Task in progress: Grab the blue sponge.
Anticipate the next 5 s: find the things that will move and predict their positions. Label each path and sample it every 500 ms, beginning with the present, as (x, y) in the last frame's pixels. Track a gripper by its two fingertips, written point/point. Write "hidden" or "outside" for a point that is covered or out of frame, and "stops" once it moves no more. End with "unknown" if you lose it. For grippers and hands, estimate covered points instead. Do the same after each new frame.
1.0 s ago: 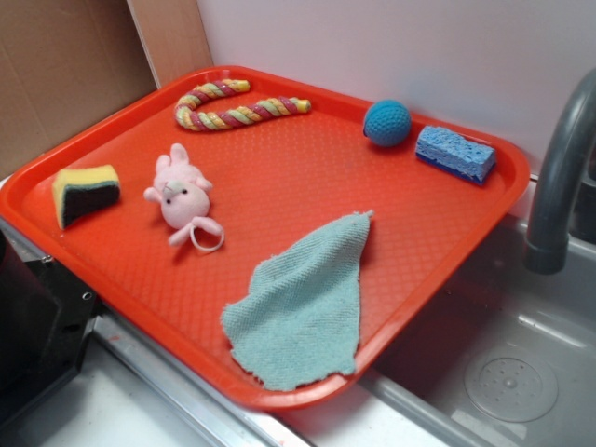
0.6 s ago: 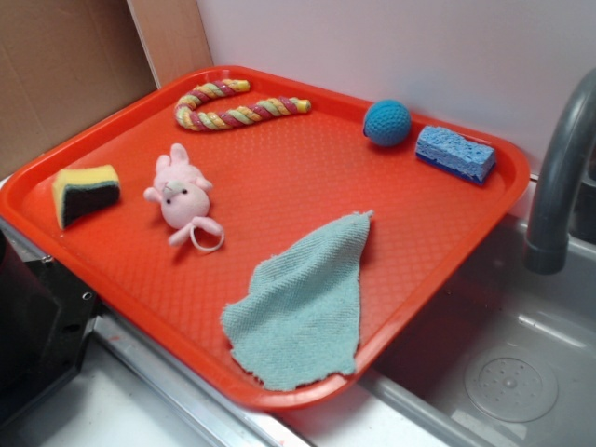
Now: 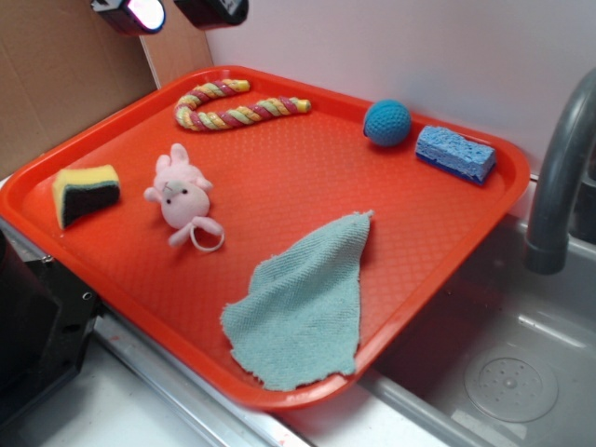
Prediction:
robot's right gripper: (174, 28)/(237, 19) (178, 28)/(241, 19) (301, 110)/(377, 102) (347, 120)/(421, 117) (378, 133)/(449, 137) (395, 139)/(467, 146) (387, 114)/(460, 115) (384, 119)/(456, 124) (359, 131)/(429, 139) (359, 132)/(429, 139) (390, 125)/(461, 133)

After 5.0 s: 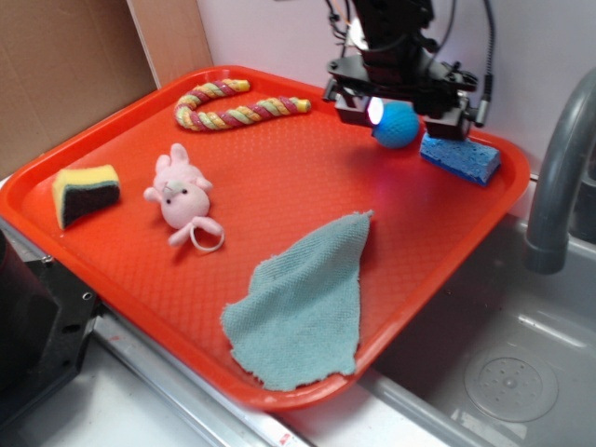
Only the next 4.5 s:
blue sponge: (459, 156) (460, 156) (457, 159) (449, 161) (447, 163) (450, 163) (465, 163) (480, 163) (408, 174) (296, 150)
blue ball: (396, 125) (403, 130) (409, 143) (413, 171) (431, 193) (449, 208) (455, 203) (462, 198) (415, 208) (384, 221)
robot's right gripper: (390, 125)/(461, 133) (410, 138)/(482, 146) (415, 173)/(468, 176) (338, 219)/(361, 221) (363, 172)/(403, 170) (381, 155)/(455, 128) (434, 159)/(512, 141) (450, 165)/(527, 163) (383, 194)/(430, 194) (286, 169)/(333, 169)

